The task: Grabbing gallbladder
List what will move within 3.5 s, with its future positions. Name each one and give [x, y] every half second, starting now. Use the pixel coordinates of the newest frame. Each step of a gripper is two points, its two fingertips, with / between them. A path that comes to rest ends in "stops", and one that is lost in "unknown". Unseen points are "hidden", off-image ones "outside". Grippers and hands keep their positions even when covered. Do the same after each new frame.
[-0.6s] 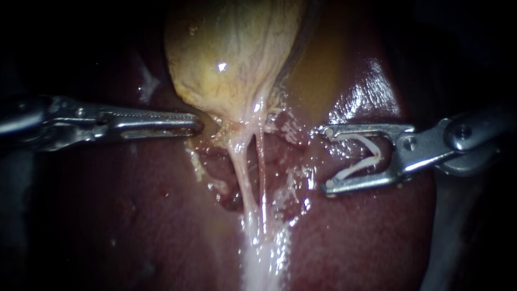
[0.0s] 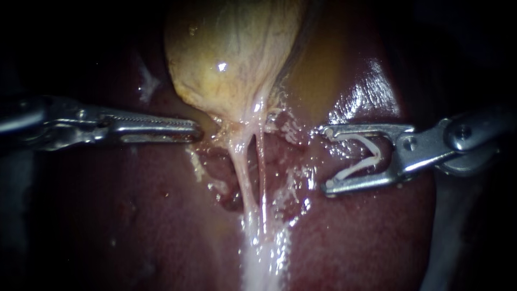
left gripper: [200, 129]/[200, 137] [209, 124]/[209, 149] [219, 120]/[219, 161] [228, 121]/[228, 165] [235, 127]/[235, 157] [243, 134]/[242, 149] [242, 135]/[241, 146] [239, 135]/[238, 144]

